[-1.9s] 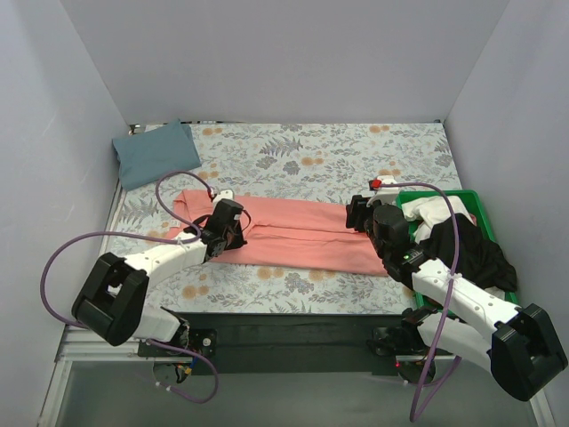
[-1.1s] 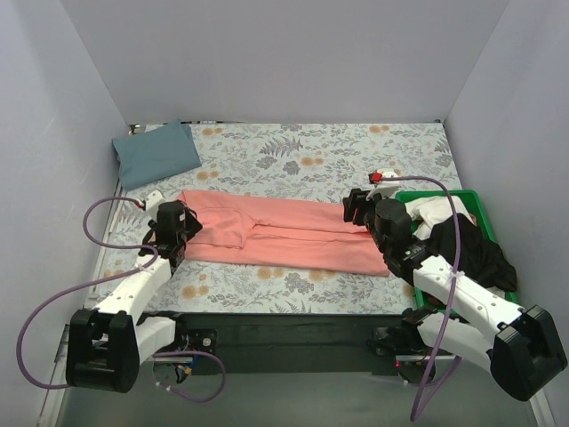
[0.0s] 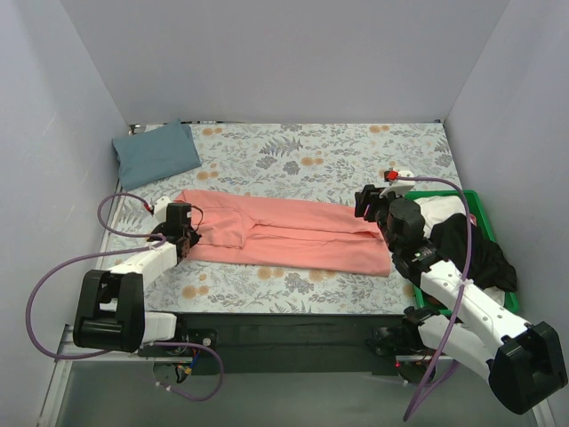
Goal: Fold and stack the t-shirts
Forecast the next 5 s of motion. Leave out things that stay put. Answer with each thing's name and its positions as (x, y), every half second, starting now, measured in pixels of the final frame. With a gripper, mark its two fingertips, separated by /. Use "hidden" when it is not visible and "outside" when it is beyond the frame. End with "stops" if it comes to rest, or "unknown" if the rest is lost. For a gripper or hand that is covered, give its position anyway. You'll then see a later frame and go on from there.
robot's left gripper: (186, 239)/(190, 237) (186, 234)/(188, 232) (189, 237)/(191, 236) (193, 253)/(194, 251) (180, 250)/(193, 235) (199, 234)/(212, 222) (201, 232)/(216, 219) stops
robot's right gripper: (357, 192)/(376, 191) (355, 193)/(374, 192) (354, 193)/(372, 192) (350, 195)/(369, 192) (318, 209)/(335, 203) (257, 239)/(269, 230) (237, 242)/(248, 234) (236, 245)/(246, 237) (237, 243)/(246, 238) (242, 241)/(242, 241) (243, 240)/(243, 240)

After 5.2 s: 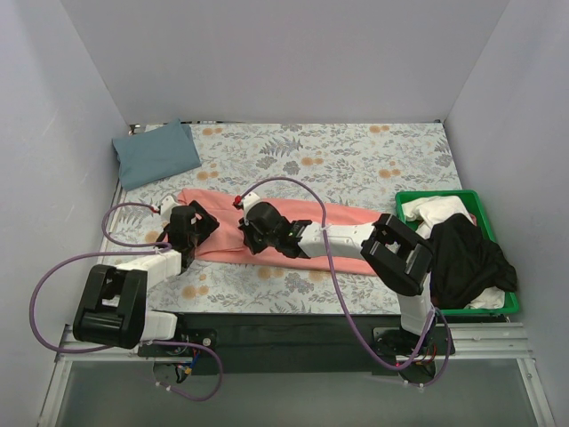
salmon pink t-shirt: (280, 232) (280, 233) (279, 233) (276, 233) (271, 234) stops
robot's left gripper: (197, 233)/(214, 218) (193, 224)/(210, 209) (220, 210)/(238, 198) (216, 212)/(235, 200) (208, 216)/(226, 203) (202, 220)/(222, 207) (201, 219)/(221, 206) (201, 221)/(221, 208) (200, 222)/(221, 210) (193, 223)/(214, 210) (194, 220)/(215, 207)
robot's right gripper: (245, 242)/(245, 242) (275, 224)/(285, 219) (342, 207)/(353, 206) (354, 224)/(363, 224) (353, 236)/(360, 235) (356, 205)/(364, 204) (365, 212)/(371, 212) (369, 215)/(375, 215) (370, 212)/(370, 212) (374, 210)/(374, 210) (370, 203)/(374, 203)

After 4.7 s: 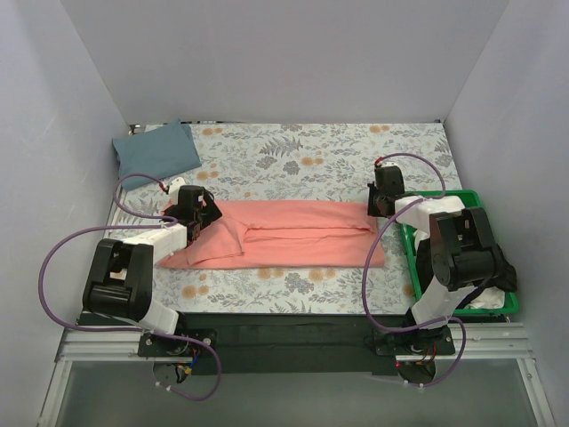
salmon pink t-shirt: (270, 233) (270, 233) (277, 230) (287, 228) (292, 233) (288, 231) (285, 228) (284, 225) (283, 219) stops
robot's left gripper: (193, 224)/(214, 211) (197, 218)/(218, 205) (206, 206)/(226, 194) (233, 191)/(254, 182) (254, 173)/(274, 168) (269, 165)/(288, 163) (249, 141)/(273, 135) (243, 176)/(263, 168) (252, 161)/(272, 153) (259, 157)/(278, 153) (264, 151)/(287, 149)
robot's right gripper: (374, 209)/(374, 209) (360, 200)/(365, 199) (352, 219)/(355, 219) (355, 234)/(356, 234) (342, 253)/(342, 253) (330, 269)/(332, 269) (328, 265)/(332, 263) (326, 272)/(329, 271) (311, 278)/(314, 276) (300, 277)/(303, 276) (303, 273)/(320, 264)

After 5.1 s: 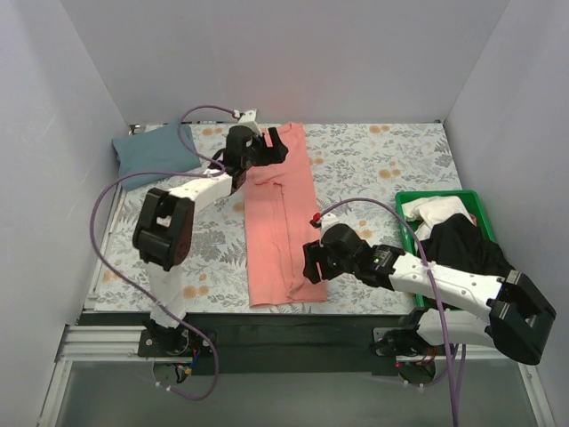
salmon pink t-shirt: (281, 215) (281, 215) (281, 215) (281, 215) (281, 215) (281, 215) (281, 215) (281, 214) (282, 211) (283, 208) (281, 196)
robot's left gripper: (264, 151)/(287, 149) (226, 224)/(250, 216) (219, 246)/(243, 238) (226, 271)/(251, 263) (231, 288)/(253, 281) (242, 300)/(256, 294) (251, 306)/(257, 304) (249, 306)/(252, 306) (250, 305)/(252, 304) (262, 281)/(264, 280) (254, 228)/(256, 227)
robot's right gripper: (303, 273)/(320, 264) (317, 287)/(331, 281) (317, 293)/(325, 290) (323, 295)/(323, 295) (324, 295)/(324, 295) (324, 295)/(324, 295) (324, 295)/(324, 295) (328, 294)/(328, 294) (334, 294)/(334, 294) (332, 274)/(332, 274) (326, 213)/(326, 213)

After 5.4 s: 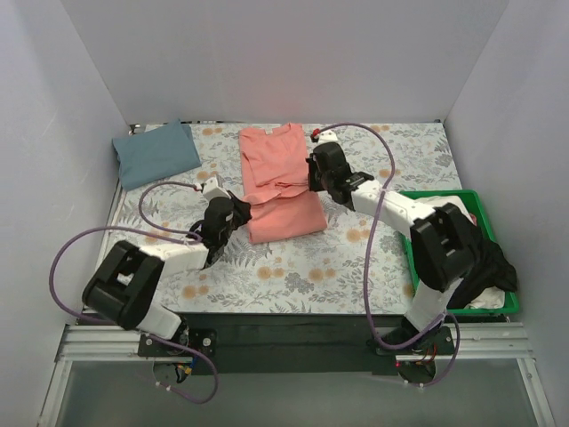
robot's left gripper: (247, 204)/(249, 203) (251, 189)/(253, 188) (247, 190)/(254, 185) (235, 187)/(256, 175) (236, 216)/(256, 205) (240, 227)/(259, 217) (241, 230)/(260, 220) (246, 231)/(260, 224) (253, 227)/(260, 223) (257, 230)/(259, 229) (254, 241)/(256, 241)
robot's right gripper: (311, 178)/(311, 178) (314, 169)/(314, 169) (309, 165)/(310, 165) (307, 156)/(320, 154) (319, 196)/(332, 195) (322, 205)/(333, 204) (323, 213)/(331, 213) (325, 215)/(325, 215) (325, 215)/(325, 215) (325, 215)/(325, 215) (328, 220)/(328, 220)

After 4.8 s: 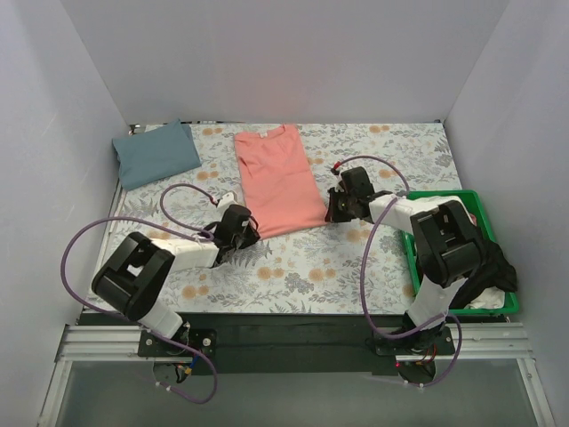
salmon pink t-shirt: (278, 182) (281, 193) (288, 203) (297, 214) (302, 213) (304, 209) (304, 203) (303, 196) stops
robot's left gripper: (255, 234)/(257, 233) (254, 240)/(256, 239) (253, 251)/(255, 250) (259, 251)/(261, 250) (267, 241)/(269, 240) (271, 224)/(273, 223) (266, 209)/(267, 209) (264, 191)/(265, 190) (260, 191)/(261, 190) (248, 193)/(262, 180) (240, 189)/(258, 178)
robot's right gripper: (327, 218)/(327, 218) (331, 222)/(331, 222) (339, 233)/(339, 233) (350, 237)/(350, 237) (356, 217)/(356, 217) (351, 192)/(351, 192) (338, 169)/(338, 169) (329, 148)/(329, 148) (321, 149)/(321, 149) (313, 147)/(327, 145) (308, 149)/(319, 146)

